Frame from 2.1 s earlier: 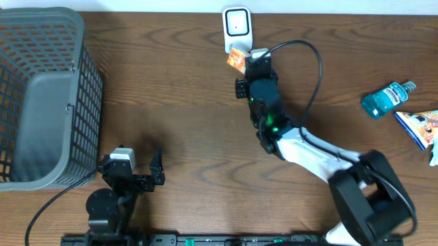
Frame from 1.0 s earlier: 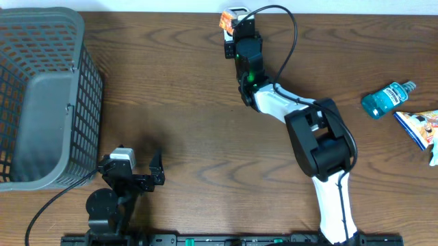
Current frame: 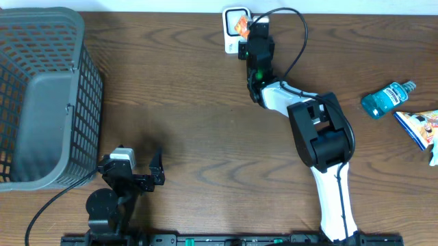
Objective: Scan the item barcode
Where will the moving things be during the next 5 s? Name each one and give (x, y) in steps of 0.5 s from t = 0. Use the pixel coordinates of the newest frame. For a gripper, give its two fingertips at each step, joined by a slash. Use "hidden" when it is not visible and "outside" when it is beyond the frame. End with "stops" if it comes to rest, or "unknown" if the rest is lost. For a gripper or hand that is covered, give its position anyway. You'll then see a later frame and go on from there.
small orange packet: (244, 27) (236, 20) (230, 15) (232, 18) (234, 22) (249, 48) (272, 90) hidden hidden hidden hidden
robot's right gripper: (254, 29)/(254, 29) (248, 27)/(248, 27) (239, 16)/(239, 16) (245, 23)/(245, 23) (245, 25)/(245, 25) (257, 45)/(257, 45) (276, 91)/(276, 91) (316, 108)/(316, 108) (397, 125)/(397, 125) (378, 120)/(407, 139) (359, 83)/(393, 102)

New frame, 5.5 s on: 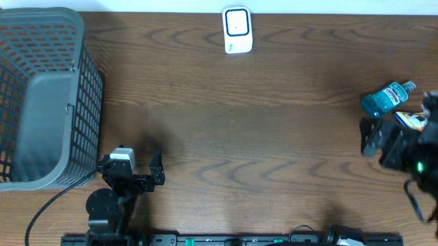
robot's right gripper: (364, 121)/(409, 132) (363, 155)/(412, 165) (359, 162)/(407, 171) (328, 148)/(371, 142) (311, 140)/(350, 128) (301, 143)/(336, 132) (306, 142)/(340, 137) (313, 139)/(347, 138) stops

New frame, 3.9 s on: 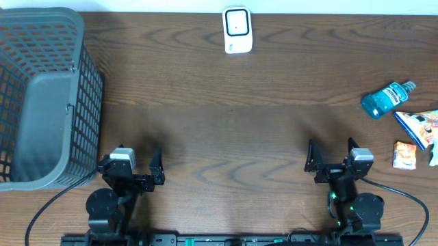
robot's left gripper: (124, 146)/(159, 148) (124, 146)/(159, 148) (123, 147)/(157, 148) (116, 141)/(151, 140) stops

